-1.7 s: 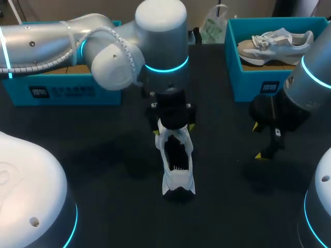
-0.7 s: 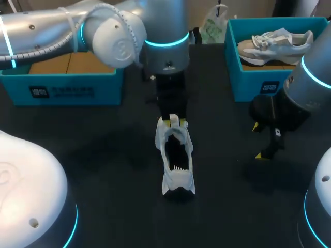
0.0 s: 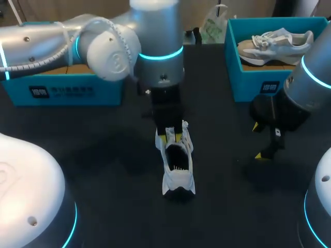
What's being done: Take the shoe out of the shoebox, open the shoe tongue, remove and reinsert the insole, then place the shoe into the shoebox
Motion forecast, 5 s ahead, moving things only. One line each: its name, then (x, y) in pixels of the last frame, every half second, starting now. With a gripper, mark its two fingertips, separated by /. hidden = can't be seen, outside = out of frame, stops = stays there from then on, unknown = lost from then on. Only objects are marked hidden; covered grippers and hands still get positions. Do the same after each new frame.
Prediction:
robot's left gripper: (175, 139)/(167, 140) (176, 135)/(165, 137) (177, 131)/(150, 141) (176, 137)/(148, 150) (176, 146)/(158, 169) (176, 159)/(171, 188) (178, 159)/(175, 187) (178, 167)/(176, 195) (179, 173)/(179, 201) (181, 182)/(181, 200) (179, 189)/(179, 196)

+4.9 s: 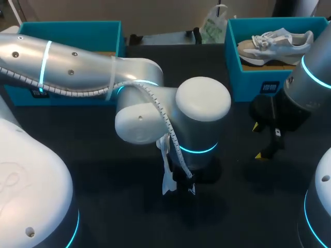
white sneaker with black logo: (176, 154) (174, 138) (170, 117) (158, 73) (131, 39) (98, 21) (80, 12) (68, 7) (51, 3) (34, 4) (36, 8)
robot's left gripper: (179, 187)/(180, 197) (179, 188)/(179, 192) (169, 157)/(168, 161) (151, 107)/(149, 111) (119, 63)/(118, 67) (84, 45)/(82, 48) (61, 34)/(59, 37) (59, 30)/(57, 33) (44, 22)/(43, 25) (20, 18)/(18, 21) (20, 28)/(18, 31)

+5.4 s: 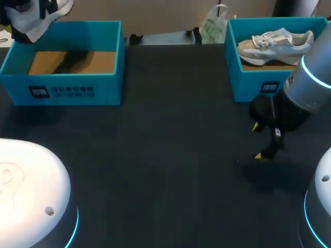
white sneaker with black logo: (41, 10) (47, 13) (52, 18) (55, 25) (55, 32) (63, 42) (66, 49) (65, 56) (65, 62) (66, 67) (67, 72)
robot's left gripper: (13, 30)/(10, 32) (15, 30)/(11, 31) (11, 28)/(6, 28) (11, 27)/(6, 26) (12, 30)/(8, 29) (21, 41)/(17, 40) (27, 47)/(23, 47) (24, 55)/(20, 54) (24, 62)/(20, 61) (25, 69)/(21, 68) (28, 76)/(24, 75)

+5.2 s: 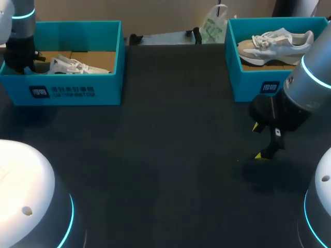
robot's left gripper: (29, 78)/(25, 77) (33, 80)/(26, 79) (37, 77)/(22, 75) (40, 65)/(14, 63) (28, 50)/(1, 48) (20, 46)/outside stops
robot's right gripper: (259, 158)/(257, 134) (259, 158)/(257, 134) (259, 158)/(257, 134) (259, 158)/(257, 134) (259, 158)/(257, 134) (259, 158)/(257, 133) (265, 122)/(271, 100) (264, 104)/(274, 85) (270, 60)/(291, 47) (269, 47)/(294, 38) (286, 22)/(314, 17)

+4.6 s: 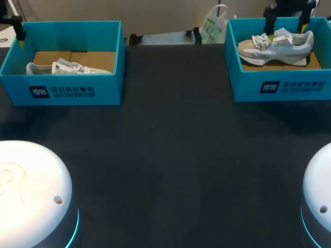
robot's right gripper: (271, 42)/(297, 34) (285, 21)/(313, 16) (290, 19)/(317, 13) (296, 23)/(322, 19) (295, 23)/(321, 18) (295, 33)/(319, 29) (297, 39)/(320, 36) (299, 44)/(318, 41) (300, 48)/(318, 46) (300, 52)/(317, 51) (298, 55)/(317, 54)

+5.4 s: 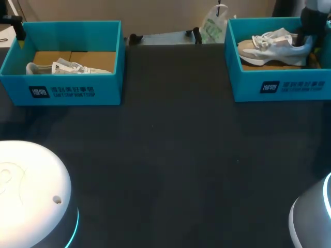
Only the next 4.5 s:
white sneaker with beige toe: (276, 49) (275, 49) (275, 49) (275, 46) (277, 44) (282, 35) (285, 18) (281, 4) (261, 12) (251, 20)
robot's right gripper: (299, 55)/(312, 54) (299, 54)/(312, 53) (299, 53)/(312, 52) (305, 51)/(309, 50) (312, 45)/(316, 45) (318, 36)/(323, 35) (326, 19)/(330, 19) (329, 2)/outside (305, 13)/(311, 12) (300, 23)/(306, 22)

